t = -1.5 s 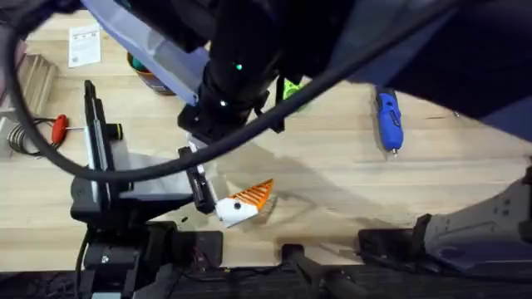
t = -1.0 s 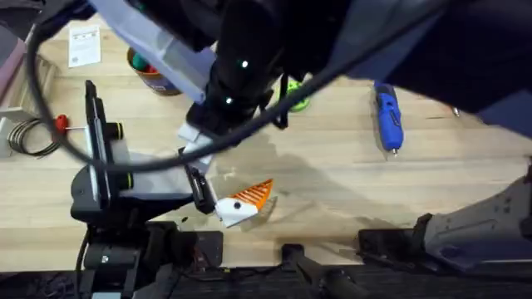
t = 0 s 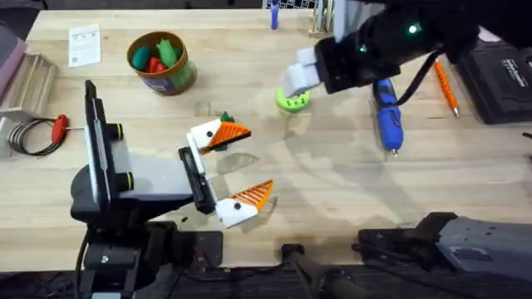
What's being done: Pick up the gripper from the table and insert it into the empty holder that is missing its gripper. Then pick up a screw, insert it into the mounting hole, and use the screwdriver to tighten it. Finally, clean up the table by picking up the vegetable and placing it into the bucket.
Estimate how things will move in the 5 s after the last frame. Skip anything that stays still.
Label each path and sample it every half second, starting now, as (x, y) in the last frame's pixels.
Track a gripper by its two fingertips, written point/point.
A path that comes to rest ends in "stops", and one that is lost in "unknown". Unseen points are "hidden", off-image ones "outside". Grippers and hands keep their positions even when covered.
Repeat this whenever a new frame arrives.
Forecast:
blue electric screwdriver: (388, 116) (388, 116) (388, 116) (388, 116) (388, 116) (388, 116) (388, 116) (387, 110) (370, 82) (331, 25) (278, 7)
left gripper: (251, 132)/(273, 179) (253, 137)/(270, 174) (256, 143)/(267, 168) (258, 147)/(264, 162) (261, 150)/(261, 155) stops
right gripper: (293, 72)/(286, 91) (324, 79)/(311, 95) (356, 85)/(336, 99) (376, 88)/(352, 98) (394, 91)/(367, 96) (407, 101)/(370, 105) (404, 102)/(371, 106) (399, 96)/(374, 98) (396, 92)/(377, 92) outside outside

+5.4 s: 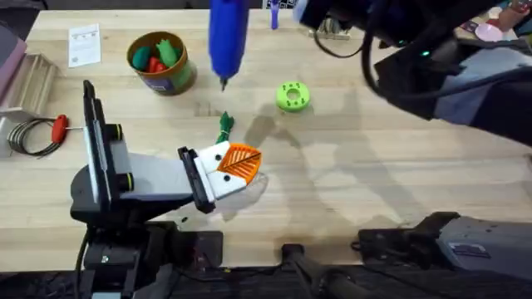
blue electric screwdriver: (229, 14) (221, 56) (209, 68) (205, 73) (199, 77) (199, 77) (199, 79) (198, 75) (196, 51) (194, 28) (256, 29)
right gripper: outside (222, 0)/(205, 20) (208, 23)/(190, 60) (205, 35)/(189, 77) (200, 43)/(183, 85) (200, 43)/(183, 85) (199, 45)/(183, 86) (198, 43)/(183, 81) (197, 25)/(181, 47) (196, 7)/(180, 14) outside

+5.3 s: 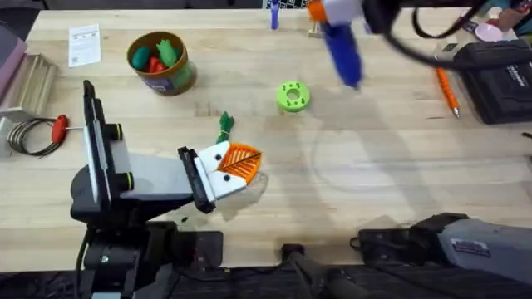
blue electric screwdriver: (339, 39) (365, 81) (363, 86) (362, 90) stops
green toy asparagus bundle: (224, 132) (224, 132) (224, 132) (224, 132) (224, 132) (224, 132) (224, 132) (224, 132) (213, 113) (188, 64) (137, 37)
left gripper: (261, 151)/(261, 154) (261, 151)/(261, 154) (246, 135)/(259, 148) (230, 119)/(257, 143) (215, 107)/(252, 133) (198, 102)/(243, 118) (201, 112)/(246, 120) (206, 131)/(240, 135) (207, 113)/(222, 115) (180, 62)/(195, 65) (130, 32)/(145, 33)
right gripper: (337, 0)/(313, 12) (355, 71)/(346, 88) (369, 50)/(355, 66) (382, 28)/(364, 45) (392, 32)/(365, 49) (397, 73)/(356, 93) (399, 98)/(351, 119) stops

